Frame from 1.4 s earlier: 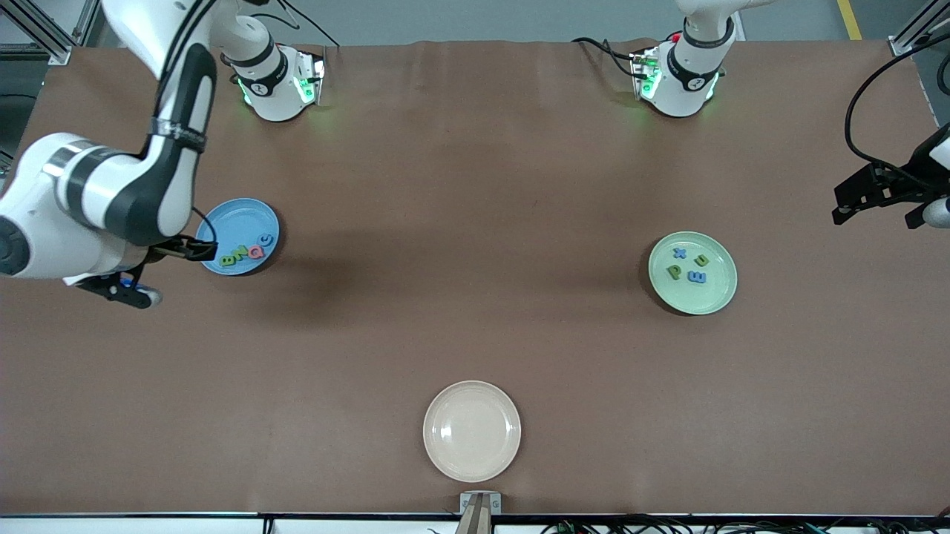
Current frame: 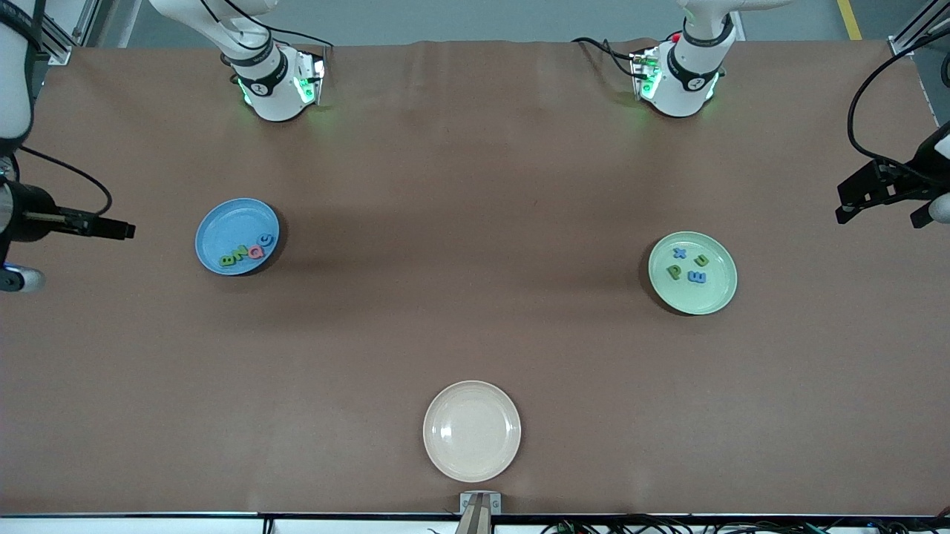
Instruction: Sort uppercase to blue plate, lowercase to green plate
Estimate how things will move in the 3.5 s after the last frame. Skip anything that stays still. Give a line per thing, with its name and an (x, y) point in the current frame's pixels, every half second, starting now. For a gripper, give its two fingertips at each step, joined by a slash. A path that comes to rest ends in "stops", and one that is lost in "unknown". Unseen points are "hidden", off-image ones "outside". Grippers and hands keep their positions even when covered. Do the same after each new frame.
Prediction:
robot's left gripper: (841, 219)/(910, 223) (839, 219)/(908, 222) (838, 219)/(907, 222) (829, 213)/(895, 217) (821, 200)/(885, 205) stops
robot's right gripper: (80, 220)/(132, 231) (72, 202)/(125, 212) (73, 206)/(127, 214) (70, 206)/(123, 215) (68, 208)/(122, 217) (54, 207)/(109, 216) (49, 208)/(104, 218) (59, 186)/(114, 196)

